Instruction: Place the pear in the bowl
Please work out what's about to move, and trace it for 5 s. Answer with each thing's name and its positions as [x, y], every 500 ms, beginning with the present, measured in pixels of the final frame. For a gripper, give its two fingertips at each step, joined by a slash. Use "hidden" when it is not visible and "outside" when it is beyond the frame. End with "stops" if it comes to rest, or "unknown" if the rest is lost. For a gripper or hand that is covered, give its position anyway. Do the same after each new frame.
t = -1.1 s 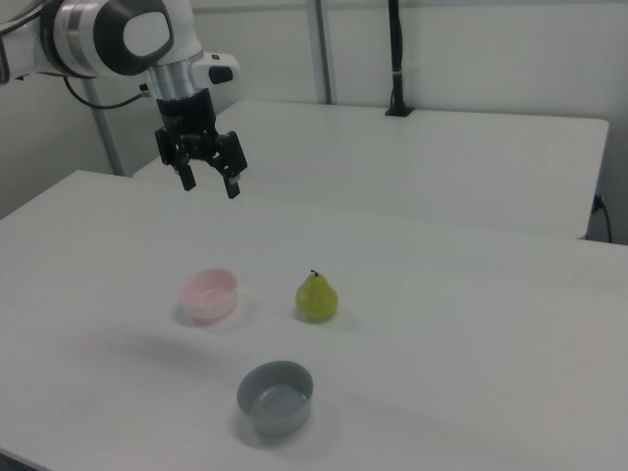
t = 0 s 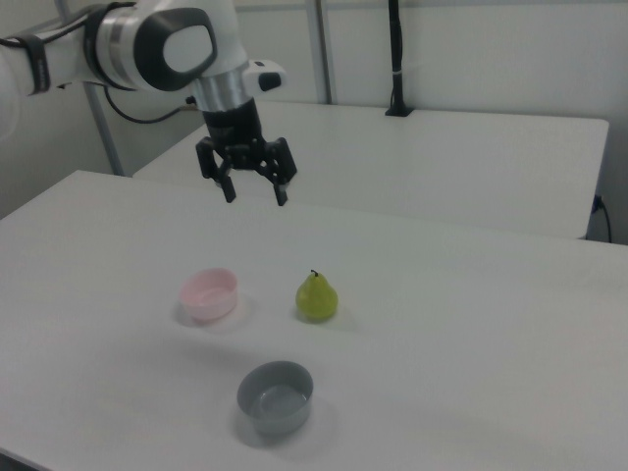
green pear: [317, 297] [317, 297] [317, 297] [314, 287] [309, 271] [304, 256] [280, 252] [246, 255] [211, 258] [209, 273] [208, 279]
gripper: [282, 203]/[235, 200] [324, 238]/[278, 234] [334, 278]/[291, 274] [331, 293]/[292, 289] [329, 295]/[297, 292] [326, 270]/[293, 268] [297, 223]/[261, 220] [231, 222]/[199, 220] [220, 254]/[188, 252] [222, 271]/[191, 269] [220, 278]/[189, 277]

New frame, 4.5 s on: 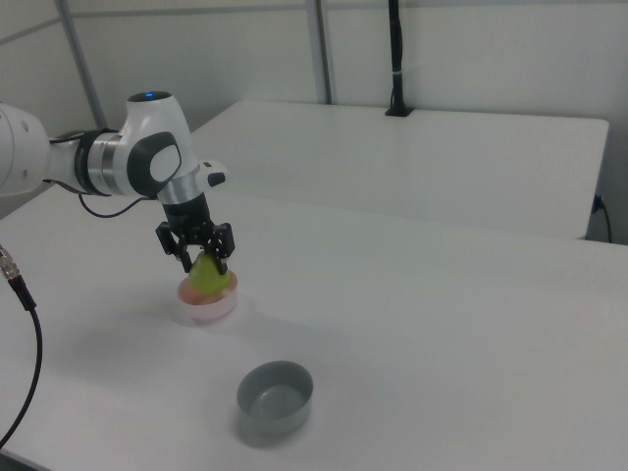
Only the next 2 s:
gripper: [222, 272]/[191, 270] [220, 278]/[189, 277] [224, 273]/[185, 272] [229, 228]/[188, 224] [237, 204]/[195, 196]

